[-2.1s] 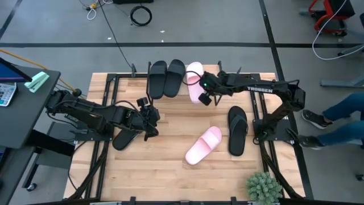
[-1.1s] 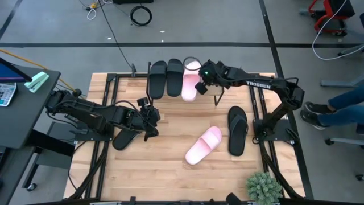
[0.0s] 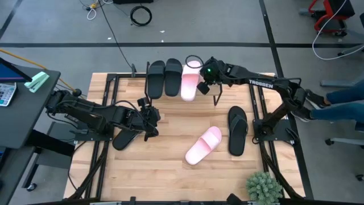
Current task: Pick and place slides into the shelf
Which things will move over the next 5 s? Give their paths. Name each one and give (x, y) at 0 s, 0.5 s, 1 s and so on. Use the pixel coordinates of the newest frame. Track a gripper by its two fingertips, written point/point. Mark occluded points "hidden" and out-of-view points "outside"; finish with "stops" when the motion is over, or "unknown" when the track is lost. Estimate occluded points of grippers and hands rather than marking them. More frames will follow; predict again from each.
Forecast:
pink slide: (204, 145) (204, 145) (204, 145) (204, 145) (208, 142) (208, 141) (201, 133) (202, 101) (211, 79) (208, 81) (208, 81)
robot's right gripper: (204, 77)/(204, 77) (198, 121)/(198, 121) (200, 150)/(201, 146) (205, 143)/(207, 137) (210, 138)/(211, 133) (211, 133)/(211, 133) (199, 133)/(199, 133) (203, 92)/(203, 92) (214, 71)/(214, 71) (208, 71)/(208, 71) (207, 72)/(207, 72)

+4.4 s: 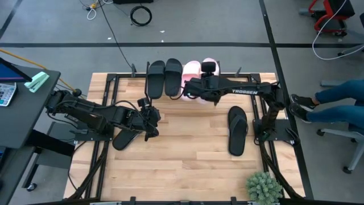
black flip-flop: (134, 130) (134, 130) (134, 130) (134, 130) (134, 130) (134, 130) (134, 130) (134, 129) (134, 129) (154, 120) (156, 114)
robot's left gripper: (159, 111)/(161, 117) (159, 111)/(161, 118) (158, 111)/(161, 118) (158, 111)/(161, 118) (158, 113)/(160, 120) (138, 126)/(141, 132) (134, 134)/(138, 139) (136, 128)/(140, 133) (139, 128)/(143, 132) (160, 122)/(160, 122) (162, 109)/(163, 110)
robot's right gripper: (207, 72)/(207, 72) (209, 70)/(209, 70) (208, 74)/(208, 73) (208, 74)/(208, 70) (212, 93)/(214, 89) (216, 135)/(219, 132) (226, 136)/(229, 134) (224, 135)/(227, 133) (224, 135)/(227, 133) (222, 132)/(225, 130) (222, 132)/(225, 130)

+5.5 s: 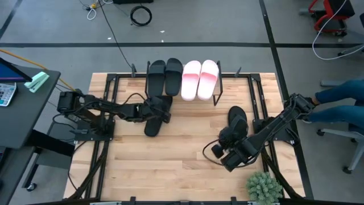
black flip-flop: (159, 113) (159, 113) (159, 113) (159, 113) (160, 112) (161, 108) (162, 105) (161, 106) (161, 106) (163, 102) (164, 99)
robot's left gripper: (164, 107)/(169, 110) (171, 134)/(172, 137) (151, 136)/(151, 136) (154, 132)/(154, 132) (159, 125)/(159, 125) (161, 112)/(161, 112) (162, 113)/(162, 113) (162, 125)/(162, 125) (162, 126)/(162, 126) (161, 120)/(161, 120) (165, 115)/(165, 115)
robot's right gripper: (218, 135)/(221, 133) (204, 146)/(205, 143) stops

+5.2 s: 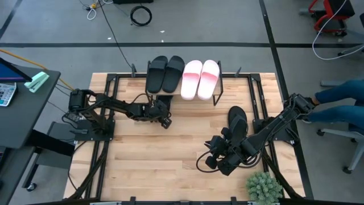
black flip-flop: (237, 130) (237, 130) (237, 130) (238, 129) (239, 127) (230, 125) (201, 128) (196, 121) (191, 115) stops
robot's left gripper: (165, 113)/(165, 113) (169, 114)/(169, 114) (181, 111)/(181, 111) (183, 110)/(184, 110) (183, 110)/(184, 110) (183, 110)/(184, 110) (179, 115)/(179, 116) (165, 114)/(165, 114) (162, 110)/(162, 110) (158, 111)/(158, 112) (154, 112)/(155, 113)
robot's right gripper: (204, 144)/(205, 142) (215, 158)/(216, 157) (227, 143)/(231, 141) (231, 134)/(235, 133) (231, 127)/(235, 126) (223, 131)/(224, 131) (201, 134)/(201, 134) (193, 124)/(193, 124) (187, 117)/(188, 116) (183, 123)/(184, 122) (201, 139)/(201, 138)

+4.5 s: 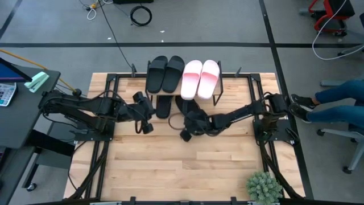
black flip-flop: (191, 113) (191, 113) (191, 113) (189, 111) (186, 105) (184, 101) stops
robot's right gripper: (183, 123)/(184, 122) (201, 139)/(201, 138) (201, 132)/(201, 132) (194, 130)/(194, 130) (184, 120)/(184, 120) (179, 112)/(179, 112) (186, 121)/(186, 121) (192, 114)/(192, 114) (185, 112)/(185, 112) (183, 116)/(183, 116) (176, 114)/(176, 114)

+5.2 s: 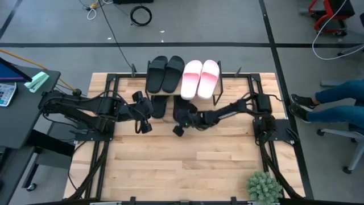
robot's left gripper: (157, 111)/(157, 111) (156, 110)/(157, 111) (156, 110)/(157, 111) (156, 111)/(157, 112) (143, 117)/(144, 118) (120, 107)/(120, 109) (130, 126)/(130, 126) (127, 122)/(127, 124) (132, 125)/(132, 126) (137, 128)/(136, 129) (138, 129)/(137, 131)
robot's right gripper: (175, 117)/(175, 117) (189, 113)/(189, 113) (191, 108)/(191, 108) (186, 116)/(186, 116) (194, 126)/(194, 125) (219, 115)/(219, 114) (226, 119)/(226, 119) stops

